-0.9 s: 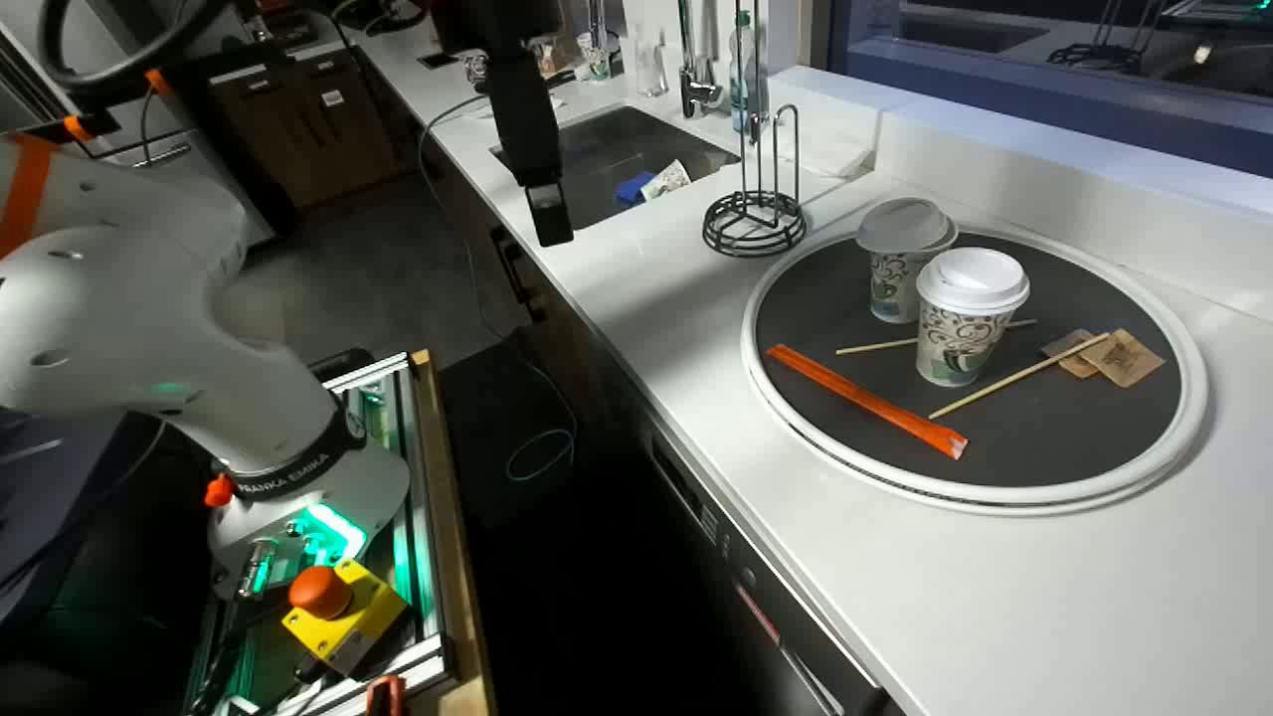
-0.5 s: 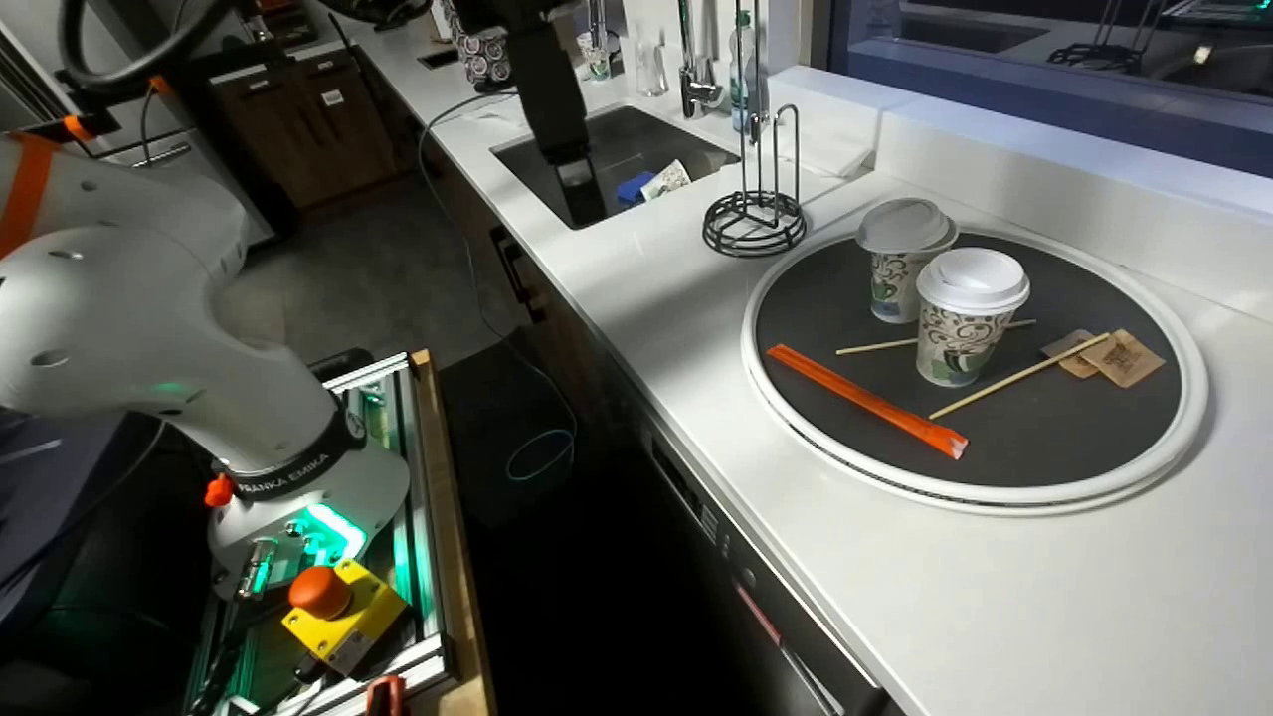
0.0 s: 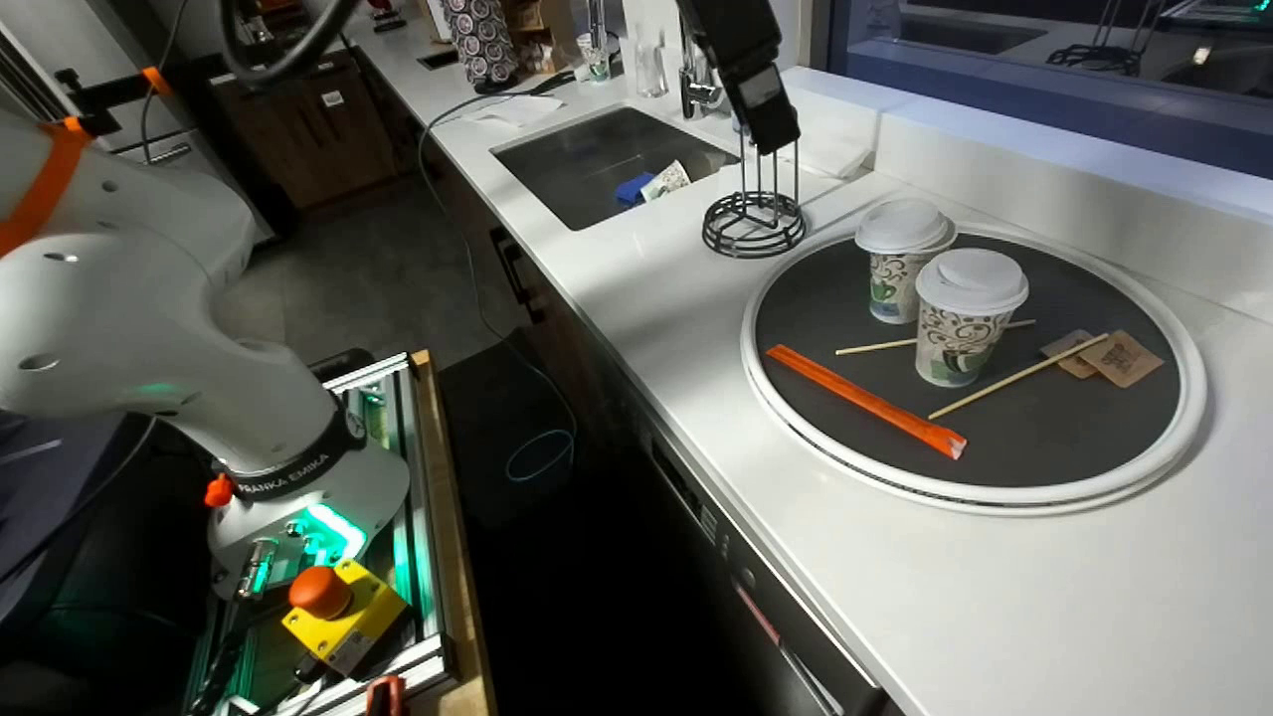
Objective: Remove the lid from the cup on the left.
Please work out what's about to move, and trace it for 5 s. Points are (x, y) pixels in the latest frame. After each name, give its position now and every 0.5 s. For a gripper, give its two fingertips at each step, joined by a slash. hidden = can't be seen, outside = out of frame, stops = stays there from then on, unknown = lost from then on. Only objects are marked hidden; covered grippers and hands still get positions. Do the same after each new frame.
gripper: (782, 145)/(756, 121) (792, 134)/(764, 112) (896, 36)/(838, 21) (907, 33)/(846, 18) (865, 100)/(813, 87) (869, 125)/(822, 113) (853, 149)/(822, 134) (882, 180)/(854, 159) (882, 179)/(852, 157) (869, 200)/(848, 182) (886, 199)/(865, 182)

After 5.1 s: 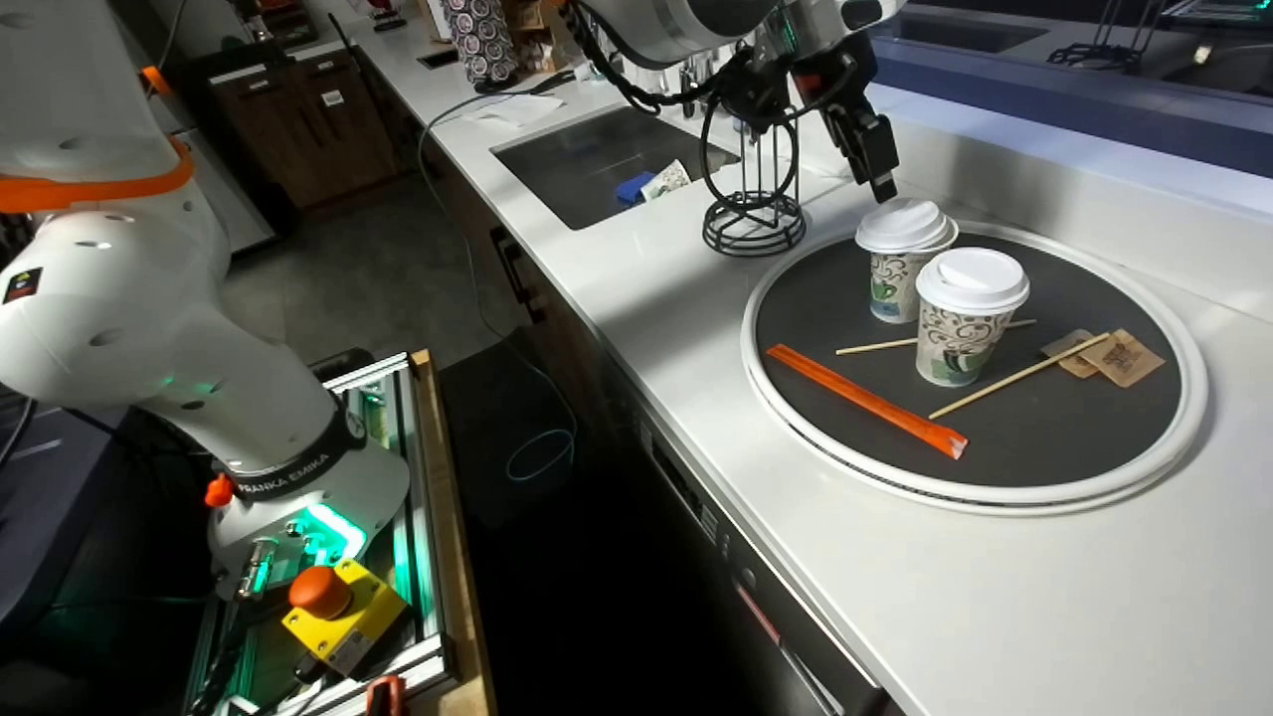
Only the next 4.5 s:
white plastic cup lid: (903, 225) (903, 225) (903, 219) (874, 199) (825, 172) (804, 201) (802, 269) (799, 296) (796, 309) (796, 310)
gripper: (888, 197)/(867, 181) (889, 206)/(870, 191) (885, 210)/(882, 208) (904, 170)/(900, 168) (836, 138)/(833, 136) (785, 184)/(782, 182) (796, 257)/(793, 254) (805, 273)/(796, 261) (808, 224)/(782, 198) (793, 247)/(758, 222)

